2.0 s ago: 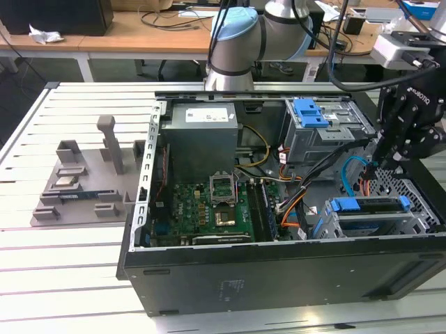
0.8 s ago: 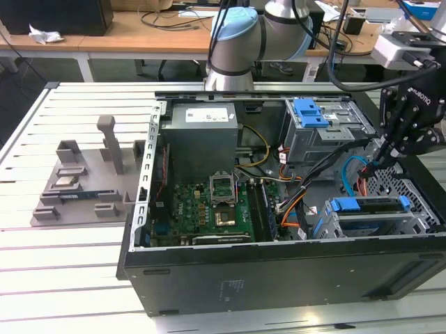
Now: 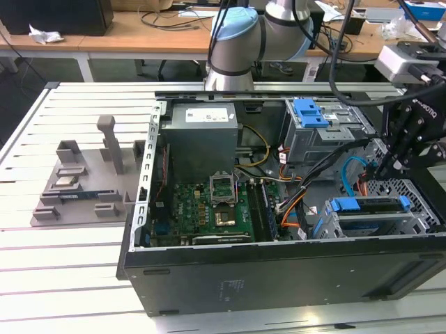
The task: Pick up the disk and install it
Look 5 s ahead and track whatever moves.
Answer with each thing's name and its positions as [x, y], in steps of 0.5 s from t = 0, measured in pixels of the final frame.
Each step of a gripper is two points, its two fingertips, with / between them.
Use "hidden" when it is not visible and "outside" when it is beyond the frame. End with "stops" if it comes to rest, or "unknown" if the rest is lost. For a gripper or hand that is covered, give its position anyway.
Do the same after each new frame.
multicolored SATA power cable: [367, 183] [371, 186] [372, 188] [373, 189] stops
gripper: [386, 171]/[388, 174] [390, 182]/[393, 186] [391, 183]/[393, 187] [393, 189]/[395, 193] [392, 191]/[394, 195] [391, 192]/[393, 195] [390, 192]/[392, 195] [388, 194]/[390, 197] [387, 195]/[389, 198] [390, 182]/[397, 193] [398, 171]/[403, 178]

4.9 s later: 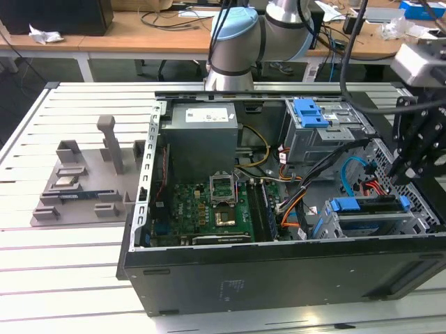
blue SATA data cable: [356, 174] [356, 174] [356, 174] [356, 174] [356, 174] [356, 175] [356, 175] [355, 175] [357, 177] [358, 179] [360, 182]
gripper: [395, 172]/[402, 182] [405, 166]/[405, 166] [405, 165]/[405, 166] [405, 165]/[406, 166] [391, 159]/[398, 170] [373, 161]/[379, 172] [369, 163]/[376, 174] [372, 168]/[373, 169] [374, 171]/[374, 172] [379, 183]/[379, 183] [380, 193]/[380, 194]

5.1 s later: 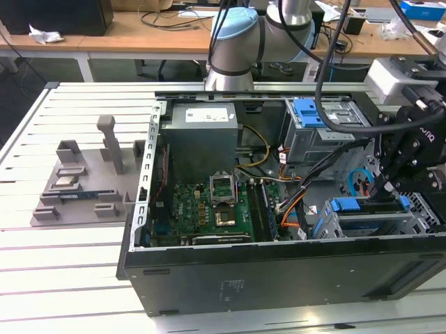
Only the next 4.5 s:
gripper: [380, 194]/[380, 194] [381, 197]/[381, 197] [380, 200]/[380, 200] [378, 201]/[379, 201] [377, 200]/[377, 200] [373, 194]/[374, 195] [373, 194]/[374, 195] [374, 189]/[377, 193] [380, 176]/[380, 176] [385, 164]/[385, 164]

